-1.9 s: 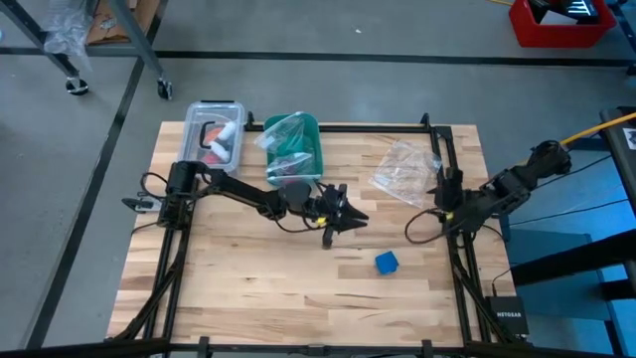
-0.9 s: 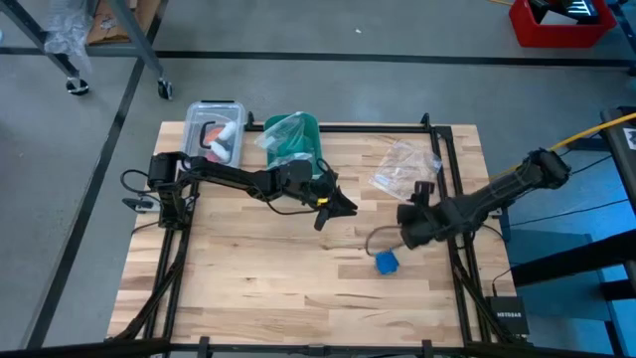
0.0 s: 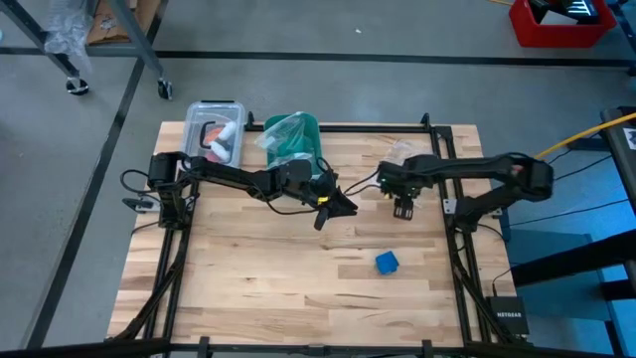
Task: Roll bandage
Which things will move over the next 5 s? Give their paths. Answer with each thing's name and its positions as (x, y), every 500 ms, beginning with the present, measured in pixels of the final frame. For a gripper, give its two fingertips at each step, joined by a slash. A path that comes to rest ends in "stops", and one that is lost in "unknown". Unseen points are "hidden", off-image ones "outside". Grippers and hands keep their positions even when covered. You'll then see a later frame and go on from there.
clear plastic zip bag: (405, 173) (406, 168) (406, 167) (399, 174) (391, 191) (384, 202) (378, 206) (376, 208) (372, 209) (369, 209) (363, 214)
robot's left gripper: (357, 209)/(356, 213) (357, 210)/(356, 214) (357, 210)/(356, 214) (357, 210)/(356, 214) (359, 222)/(357, 227) (365, 216)/(364, 222) (375, 207)/(374, 215) (371, 199)/(370, 217) (362, 199)/(360, 213) (356, 210)/(355, 216) (354, 214)/(354, 214)
robot's right gripper: (401, 203)/(403, 193) (404, 195)/(405, 184) (405, 189)/(405, 188) (401, 200)/(401, 199) (396, 214)/(396, 214) (385, 219)/(385, 219) (385, 219)/(385, 219) (385, 221)/(385, 221) (386, 221)/(386, 221) (382, 219)/(382, 219) (380, 217)/(379, 214)

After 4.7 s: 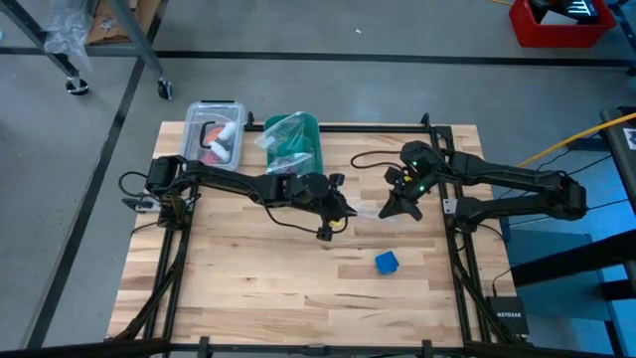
clear plastic zip bag: (368, 210) (359, 217) (351, 224) (343, 231) (343, 229) (345, 226) (346, 226) (345, 225) (346, 221) (347, 220) (358, 216)
robot's left gripper: (356, 213)/(356, 213) (348, 214)/(348, 214) (336, 219)/(336, 219) (332, 218)/(332, 218) (334, 214)/(334, 214) (334, 211)/(334, 211) (337, 210)/(337, 210) (337, 209)/(337, 210) (355, 198)/(356, 209) (362, 189)/(364, 200) (363, 198)/(363, 207)
robot's right gripper: (380, 216)/(380, 216) (378, 216)/(376, 211) (375, 214)/(369, 204) (384, 222)/(377, 213) (382, 219)/(377, 209) (382, 218)/(377, 209) (378, 215)/(376, 212) (377, 213)/(377, 213) (374, 207)/(374, 207) (369, 212)/(368, 212) (381, 208)/(381, 208)

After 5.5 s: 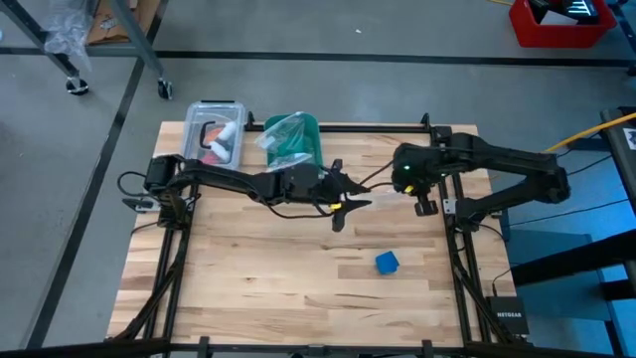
clear plastic zip bag: (382, 202) (378, 203) (374, 203) (370, 204) (376, 202) (388, 200) (395, 195) (398, 195) (398, 197) stops
robot's left gripper: (370, 192)/(371, 202) (374, 185)/(375, 195) (373, 183)/(375, 193) (373, 188)/(373, 190) (372, 195)/(372, 197) (371, 197)/(371, 198) (371, 198)/(371, 199) (369, 202)/(369, 204) (367, 207)/(367, 209) (373, 194)/(375, 206) (373, 174)/(376, 184)
robot's right gripper: (404, 192)/(404, 192) (390, 190)/(390, 190) (381, 191)/(381, 191) (380, 191)/(380, 191) (386, 190)/(386, 190) (400, 185)/(400, 185) (414, 179)/(414, 179) (421, 176)/(421, 176) (422, 176)/(422, 176) (417, 178)/(417, 178) (410, 179)/(410, 179)

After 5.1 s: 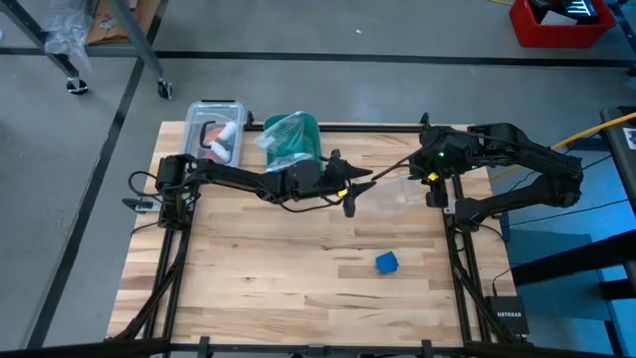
clear plastic zip bag: (393, 196) (389, 199) (391, 198) (391, 196) (389, 190) (387, 187) (382, 186) (383, 186) (384, 185) (386, 185) (393, 190)
robot's left gripper: (372, 174)/(375, 184) (374, 180)/(376, 190) (375, 181)/(378, 191) (375, 178)/(377, 187) (374, 176)/(377, 185) (375, 170)/(378, 179) (374, 164)/(377, 173) (375, 170)/(378, 179) (373, 176)/(376, 185) (368, 181)/(371, 190) (364, 185)/(367, 194)
robot's right gripper: (409, 178)/(409, 178) (409, 178)/(409, 178) (409, 178)/(409, 178) (409, 178)/(409, 178) (406, 171)/(406, 171) (404, 172)/(404, 172) (399, 169)/(399, 169) (399, 168)/(399, 168) (399, 168)/(399, 168) (399, 178)/(399, 178) (406, 183)/(406, 183)

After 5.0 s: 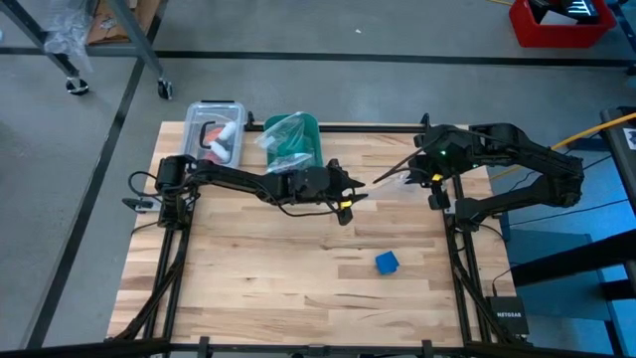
clear plastic zip bag: (393, 190) (392, 190) (379, 183) (371, 184) (370, 184) (370, 179) (373, 184) (378, 193) (380, 196) stops
robot's left gripper: (364, 185)/(367, 194) (365, 189)/(365, 189) (350, 173)/(350, 173) (351, 177)/(351, 177) (346, 181)/(346, 181) (344, 176)/(344, 176) (344, 176)/(344, 176) (347, 192)/(347, 192) stops
robot's right gripper: (406, 183)/(406, 183) (404, 183)/(404, 182) (393, 191)/(390, 181) (384, 196)/(380, 182) (381, 192)/(377, 178) (403, 196)/(397, 181) (405, 250)/(398, 235) (396, 287)/(394, 273) (386, 285)/(386, 273) (391, 279)/(390, 272) (392, 275)/(392, 268)

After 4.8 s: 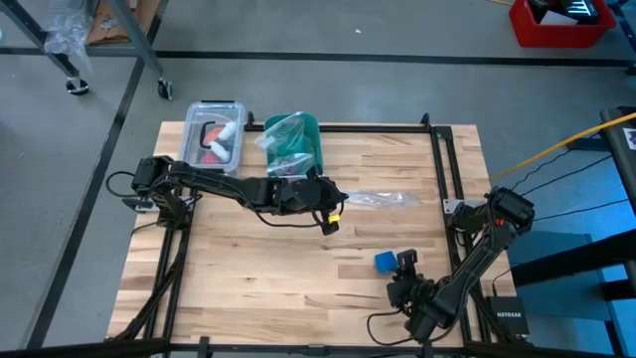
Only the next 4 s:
clear plastic zip bag: (383, 200) (383, 200) (383, 200) (383, 200) (381, 195) (368, 193) (356, 209) (355, 221) (345, 216)
blue bandage roll: (386, 262) (384, 258) (382, 254) (381, 249) (379, 245) (371, 238) (360, 230) (352, 233) (354, 238)
robot's left gripper: (347, 195)/(347, 195) (347, 195)/(347, 195) (347, 195)/(347, 195) (347, 195)/(347, 195) (347, 190)/(347, 190) (341, 190)/(341, 190) (331, 208)/(331, 208) (336, 227)/(336, 227) (340, 239)/(340, 239)
robot's right gripper: (393, 275)/(392, 268) (389, 269)/(389, 262) (386, 262)/(387, 256) (382, 253)/(382, 247) (385, 244)/(385, 243) (375, 235)/(376, 234) (364, 229)/(365, 228) (358, 231)/(359, 230) (359, 234)/(359, 233)

